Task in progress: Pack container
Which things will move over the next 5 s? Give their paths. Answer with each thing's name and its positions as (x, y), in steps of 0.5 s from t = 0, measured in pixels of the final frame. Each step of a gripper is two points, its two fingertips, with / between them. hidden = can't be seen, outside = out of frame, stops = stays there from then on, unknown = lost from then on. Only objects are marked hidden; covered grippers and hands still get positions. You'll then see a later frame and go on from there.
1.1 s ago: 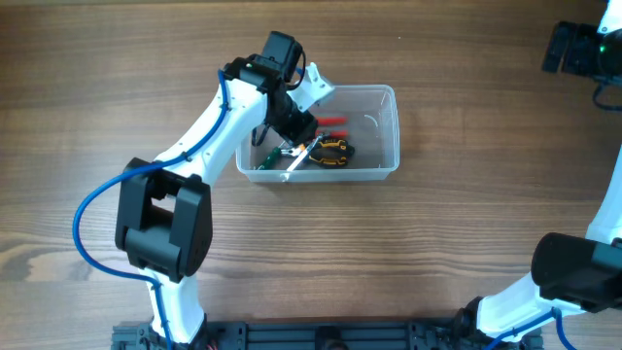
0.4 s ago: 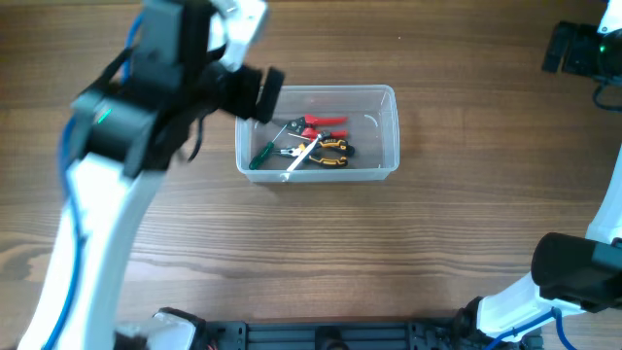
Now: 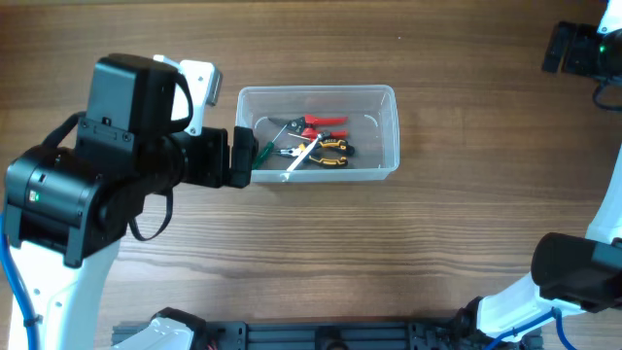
robot's left gripper: (194, 135)/(256, 146) (192, 147)/(254, 156) (203, 127)/(264, 146) (147, 189)/(210, 200) (142, 165)/(206, 179) (140, 169)/(201, 177) (145, 173)/(201, 175) (163, 189)/(212, 187) stops

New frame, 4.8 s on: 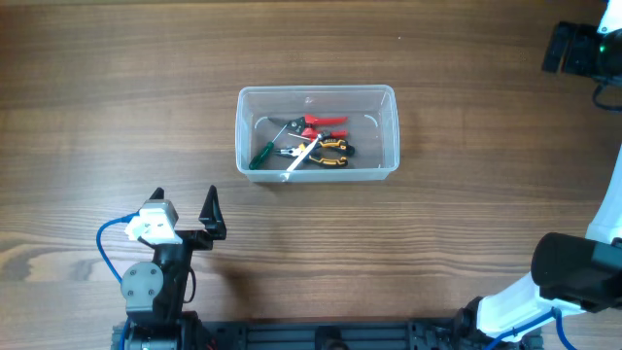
robot's right gripper: (549, 53)/(612, 64) (550, 52)/(613, 63) (560, 4)/outside (490, 95)/(565, 83) (466, 156)/(536, 144) (453, 170)/(520, 156) (445, 177)/(509, 163) (430, 184)/(485, 171) stops

